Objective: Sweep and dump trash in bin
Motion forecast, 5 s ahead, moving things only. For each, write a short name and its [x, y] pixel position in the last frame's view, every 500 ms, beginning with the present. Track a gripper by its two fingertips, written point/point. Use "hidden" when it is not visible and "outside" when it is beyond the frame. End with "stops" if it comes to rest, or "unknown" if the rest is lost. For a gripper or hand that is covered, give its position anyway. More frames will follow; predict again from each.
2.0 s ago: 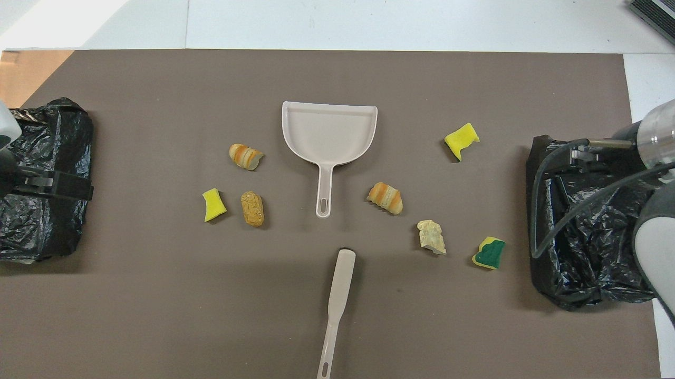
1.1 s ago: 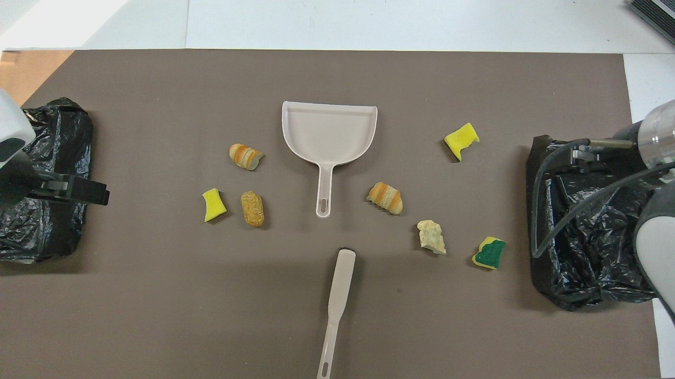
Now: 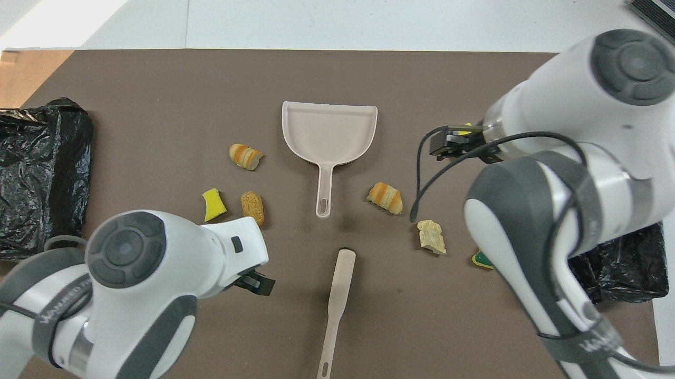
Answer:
beige dustpan: [329, 141] [329, 141] [329, 141] [329, 141] [328, 140] [328, 140] [328, 140] [327, 140] [328, 136] [333, 125] [343, 135]
beige hand brush: [336, 311] [336, 311] [336, 311] [335, 311] [318, 312] [288, 316] [243, 307] [199, 285] [170, 258] [154, 237] [178, 228]
robot's left gripper: [259, 277]/[217, 258] [329, 335]/[288, 320] [341, 352]/[304, 336] [332, 342]/[320, 338] [319, 341]/[308, 338] [290, 350]/[278, 347] [242, 340]/[229, 339] [203, 315]/[189, 316] [172, 285]/[158, 286] [158, 264]/[145, 266] [185, 253]/[173, 254]
robot's right gripper: [492, 160]/[442, 154] [401, 163]/[358, 156] [351, 181]/[312, 176] [339, 181]/[304, 177] [329, 183]/[316, 182] [329, 184]/[316, 182] [329, 184]/[316, 182] [331, 185]/[316, 184] [330, 187]/[317, 185] [343, 172]/[330, 173] [382, 169]/[370, 177]

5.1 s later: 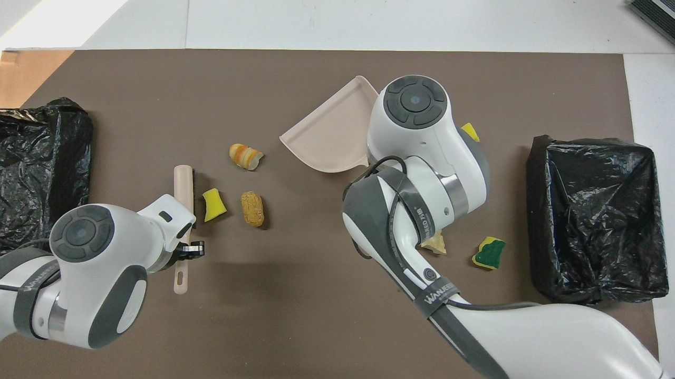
beige dustpan: [345, 137] [369, 165] [368, 172] [368, 175] [368, 175] [367, 172] [367, 171] [364, 171] stops
beige hand brush: [182, 226] [191, 219] [185, 217] [205, 219] [244, 215] [301, 214] [313, 202] [250, 173] [241, 177] [313, 214] [303, 206]
orange-striped bread piece: [246, 157] [246, 157] [246, 157] [246, 157] [260, 151] [270, 145] [271, 144] [271, 144] [273, 145] [315, 152] [320, 152]
brown bread roll: [252, 208] [252, 208] [252, 208] [252, 208] [284, 203] [322, 181] [336, 164] [339, 158] [339, 155] [350, 153] [351, 149]
yellow sponge piece: [214, 204] [214, 204] [214, 204] [225, 204] [261, 201] [313, 195] [340, 193] [343, 191] [341, 187] [342, 185] [350, 195]
robot's left gripper: [188, 253]/[176, 254] [198, 245]/[186, 246] [185, 240]/[174, 243] [214, 242]/[203, 244] [253, 237]/[242, 239] [313, 239]/[303, 242] [344, 227]/[334, 231] [262, 195]/[252, 198] [244, 201]/[234, 202] [316, 240]/[305, 239] [304, 233]/[292, 232]
robot's right gripper: [388, 170]/[377, 179] [424, 167]/[420, 180] [419, 154]/[422, 167] [417, 152]/[420, 165] [417, 152]/[421, 164] [416, 153]/[418, 166] [415, 154]/[416, 167] [415, 156]/[416, 169] stops

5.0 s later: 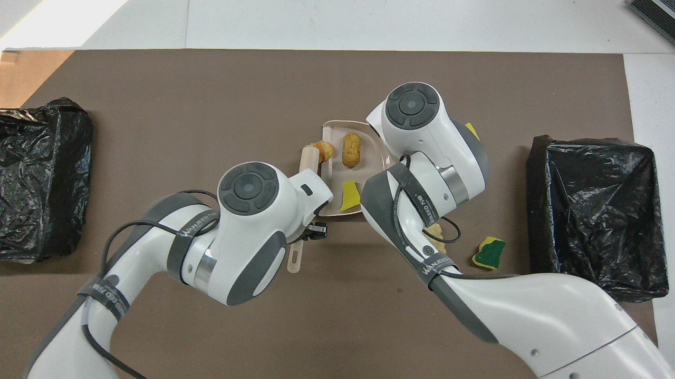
beige dustpan: [361, 168] [362, 164] [368, 159] [386, 146] [407, 132] [485, 143] [571, 170] [630, 200] [644, 210] [640, 217] [650, 213]
beige hand brush: [303, 206] [287, 190] [318, 202] [303, 208] [274, 209] [290, 262] [313, 302] [321, 315] stops
orange-striped bread piece: [320, 152] [319, 149] [342, 152] [371, 143] [399, 132] [477, 144] [561, 171] [620, 200] [637, 209] [602, 211] [571, 211]
brown bread roll: [351, 149] [355, 145] [365, 141] [390, 129] [419, 115] [500, 124] [584, 151] [644, 180] [657, 186] [607, 183] [571, 185]
yellow sponge piece: [350, 195] [352, 191] [355, 186] [372, 176] [393, 165] [472, 179] [558, 207] [621, 237] [640, 244] [619, 249] [625, 243]
robot's left gripper: [304, 233]/[293, 233] [275, 206]/[264, 206] [322, 234]/[312, 232] [334, 242]/[323, 240] [276, 228]/[263, 229] [298, 290]/[285, 292] [329, 345]/[317, 347] [333, 345]/[314, 347] [322, 284]/[281, 295] [271, 215]/[227, 221] [190, 196]/[141, 194]
robot's right gripper: [413, 159]/[413, 172] [415, 160]/[414, 173] [423, 158]/[421, 171] [423, 156]/[422, 169] [460, 137]/[458, 151] [559, 149]/[556, 164] [655, 175]/[653, 190] outside outside outside outside

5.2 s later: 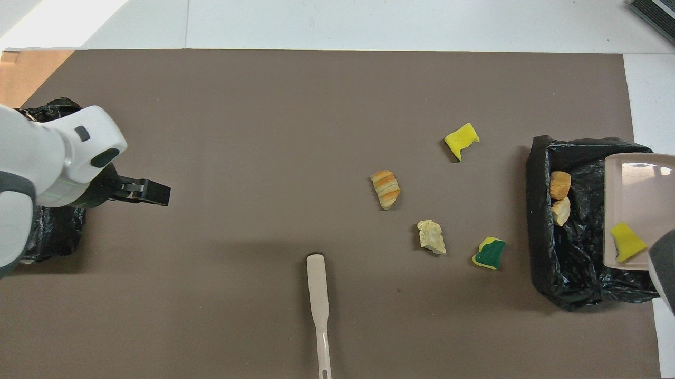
beige dustpan: [653, 212] [658, 210] [661, 209] [665, 204] [651, 185] [596, 143] [513, 121] [424, 110] [366, 117] [334, 125] [316, 134]
yellow sponge piece: [628, 241] [630, 241] [626, 237] [601, 218] [601, 218] [601, 218] hidden [601, 218] stops
robot's left gripper: [165, 198]/[116, 193] [92, 200]/[36, 198] [89, 188]/[32, 186] [86, 184]/[28, 181] [82, 183]/[23, 180] stops
robot's right gripper: outside outside outside outside outside outside [565, 163]/[550, 174] [444, 160]/[429, 163] [374, 162]/[359, 163] [338, 167]/[324, 166] [321, 178]/[308, 177]

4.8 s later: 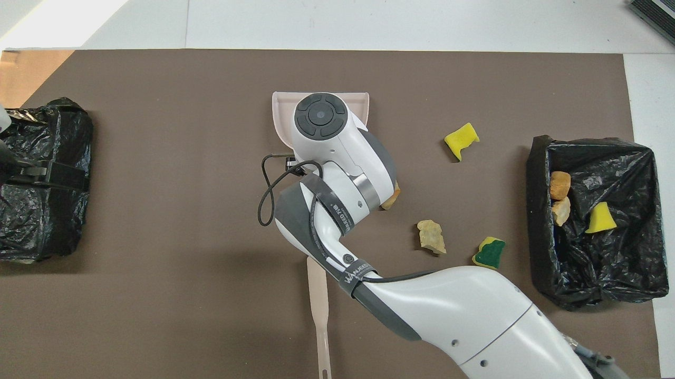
beige dustpan: [321, 132] [312, 136] [311, 137] [310, 138] [310, 138] [310, 138] [310, 138] [312, 137] [316, 136] [303, 127] [270, 120]
beige hand brush: [321, 315] [321, 315] [321, 315] [321, 315] [321, 315] [321, 315] [321, 315] [329, 313] [347, 307] [399, 285] [451, 267]
robot's left gripper: [82, 184]/[23, 181] [78, 185]/[18, 182] [77, 184]/[17, 181] [115, 177]/[62, 172] [185, 159]/[140, 150] [263, 159]/[222, 149] [318, 174]/[278, 165] [332, 188]/[294, 180] [323, 187]/[301, 184] [304, 179]/[291, 176] [253, 167]/[238, 163]
robot's right gripper: [327, 175]/[314, 175] [318, 180]/[305, 180] [323, 178]/[300, 177] [332, 184]/[302, 184] [336, 263]/[305, 265] [338, 320]/[313, 322] [339, 337]/[314, 338] [334, 348]/[323, 348] [339, 342]/[328, 341] [405, 311]/[393, 310] [461, 289]/[448, 289]

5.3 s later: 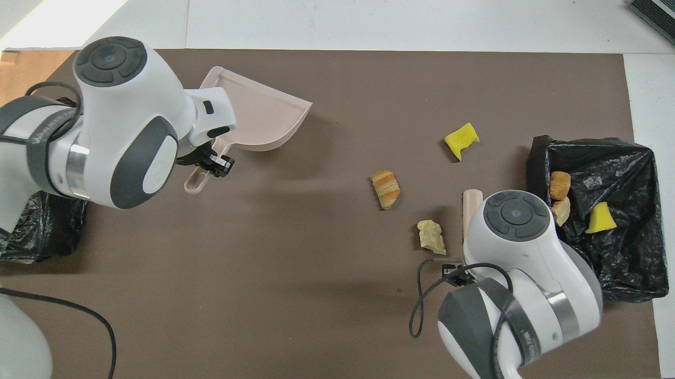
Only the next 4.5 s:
beige dustpan: [247, 118] [239, 155] [243, 179] [260, 191] [273, 190] [287, 189] [294, 189] [295, 190] [298, 189] [300, 187]
beige hand brush: [474, 262] [494, 272] [501, 282] [477, 268] [431, 236] [422, 220] [427, 222] [387, 230] [335, 250] [333, 257]
orange-striped bread piece: [385, 189] [385, 189] [385, 189] [385, 189] [383, 186] [381, 184] [381, 184] [364, 186] hidden hidden
pale crumpled scrap: [431, 237] [431, 237] [431, 237] [431, 237] [404, 224] [384, 215] [384, 215] [366, 215] [340, 206] [335, 197]
green and yellow sponge piece: hidden [488, 253] [486, 252] [470, 244] [424, 215] [409, 200] [413, 199] [385, 199] [361, 205] [357, 209]
robot's left gripper: [216, 171]/[202, 164] [181, 195]/[172, 183] [177, 202]/[174, 188] [192, 206]/[191, 191] [203, 206]/[200, 192] [225, 208]/[223, 194] [234, 209]/[231, 196] [235, 210]/[233, 196] [242, 208]/[239, 195] [244, 206]/[241, 193]
robot's right gripper: [482, 286]/[469, 285] [505, 303]/[492, 302] [518, 318]/[505, 316] [484, 297]/[472, 296] [420, 260]/[409, 259] [428, 251]/[416, 250] [438, 244]/[426, 244] [392, 257]/[382, 258] [340, 280]/[329, 282] [325, 287]/[313, 289]

